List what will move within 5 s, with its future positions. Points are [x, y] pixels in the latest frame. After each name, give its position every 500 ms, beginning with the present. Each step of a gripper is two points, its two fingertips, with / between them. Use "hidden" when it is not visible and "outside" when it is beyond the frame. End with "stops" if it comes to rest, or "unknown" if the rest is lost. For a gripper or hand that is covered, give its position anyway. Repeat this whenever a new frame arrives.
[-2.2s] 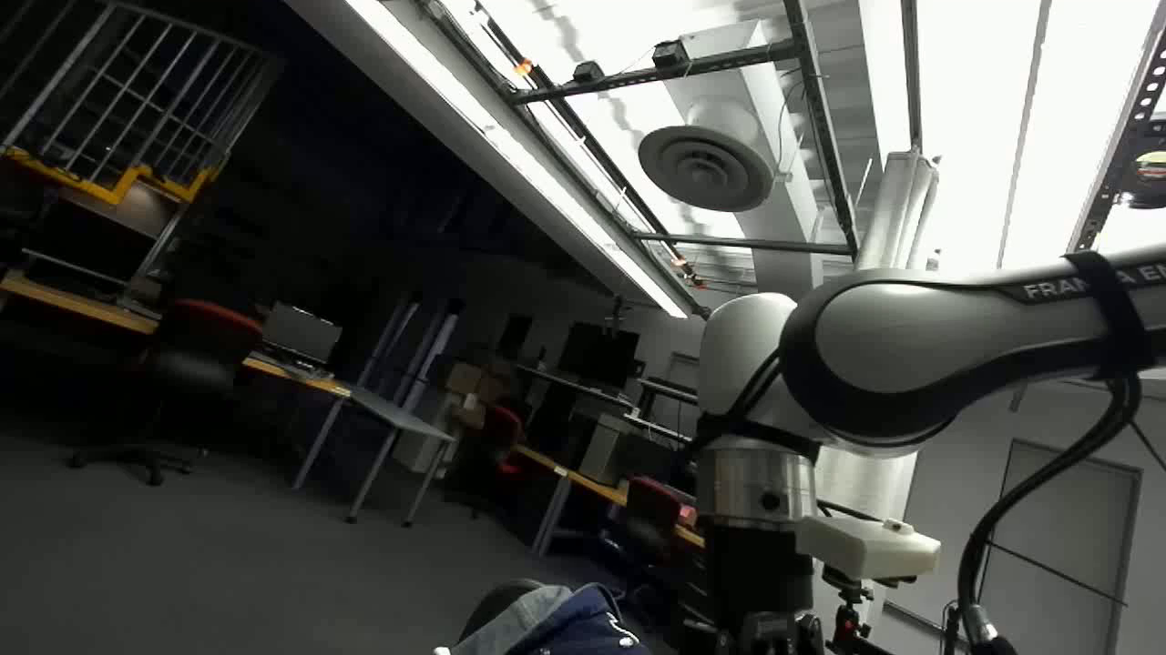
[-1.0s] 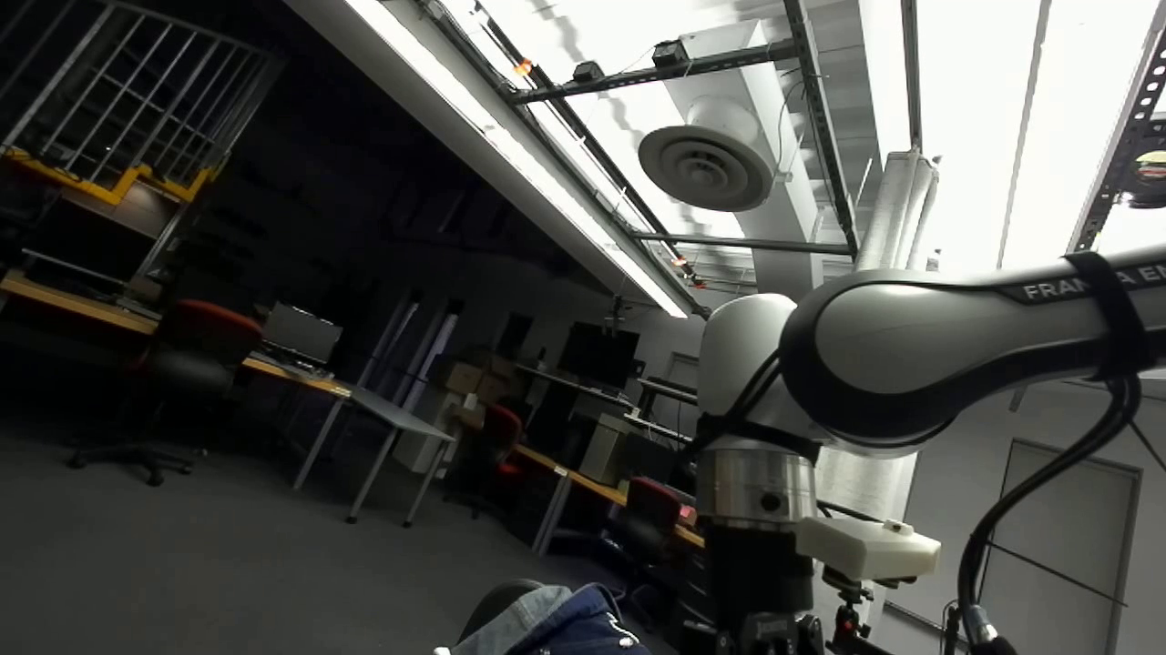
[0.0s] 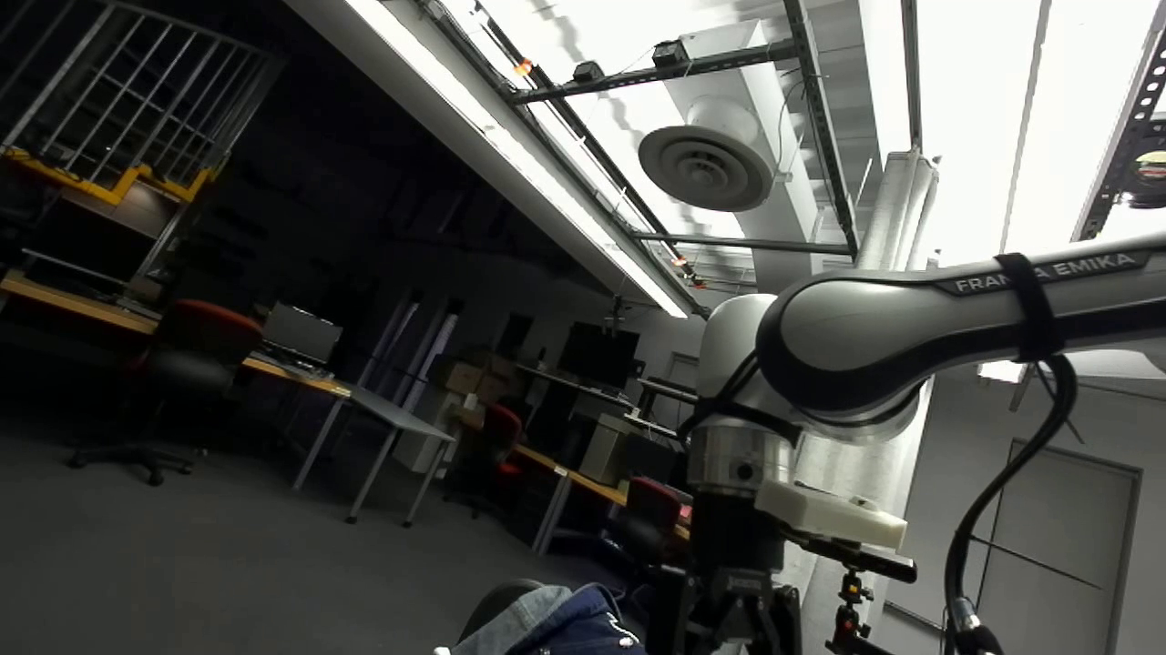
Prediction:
black two-finger gripper: [670, 653]/[778, 653] [638, 637]/[737, 648] [605, 620]/[696, 642] [576, 610]/[660, 638] [560, 628]/[645, 645] [545, 646]/[630, 652] outside outside outside outside outside

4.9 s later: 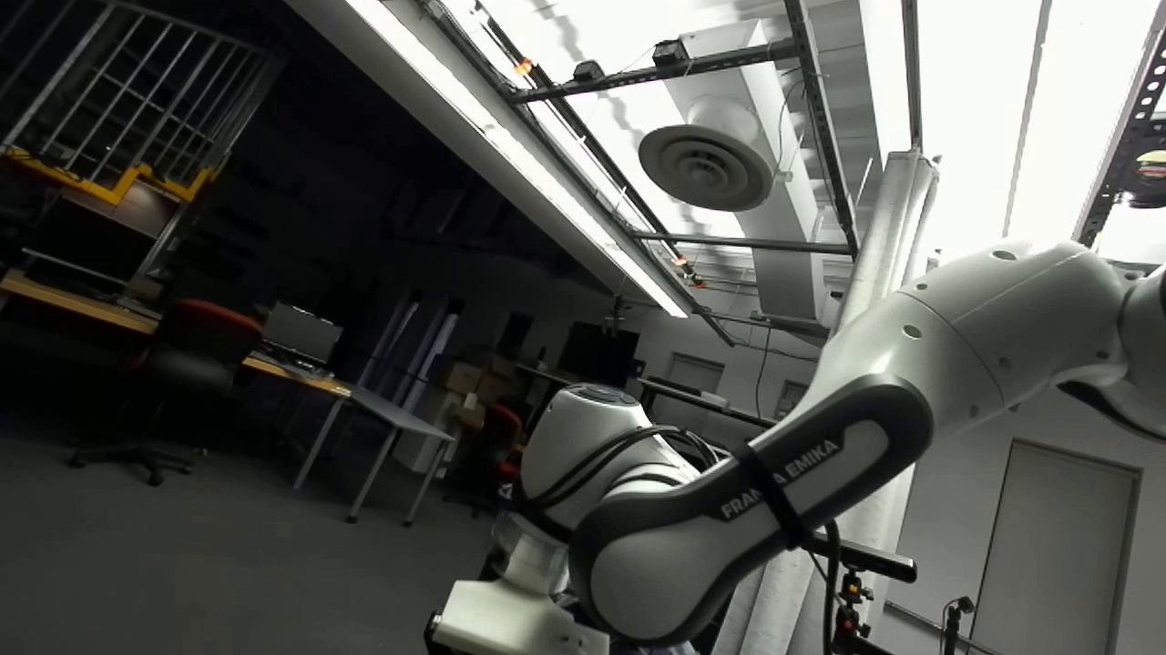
blue and grey jacket: hidden [558, 638] [561, 640] hidden hidden [368, 646] [346, 637] [339, 623] [345, 612] [351, 601] [349, 599]
black two-finger gripper: outside outside outside outside outside [390, 651]/[401, 653] [395, 604]/[404, 611] [411, 560]/[420, 567] [415, 537]/[423, 544] [418, 515]/[425, 522] [411, 511]/[419, 519]

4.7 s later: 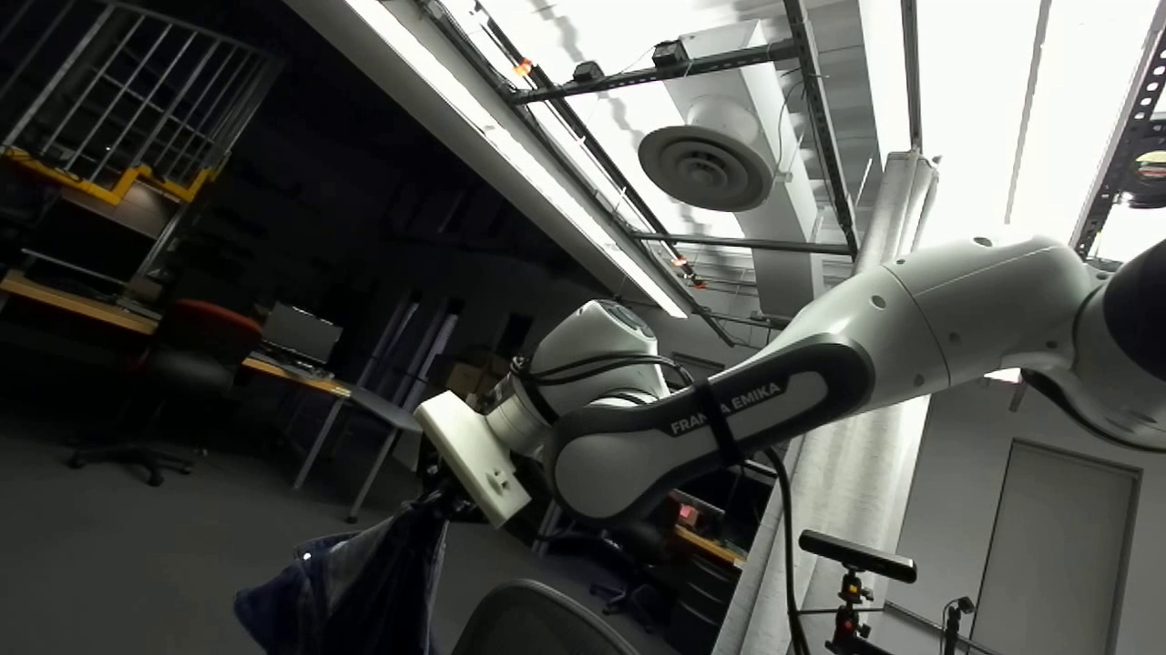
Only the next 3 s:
black two-finger gripper: [417, 508]/[425, 515] [405, 511]/[416, 523] [395, 491]/[430, 538] [393, 521]/[448, 579] [406, 607]/[474, 646] [447, 652]/[528, 653] [453, 653]/[537, 653]

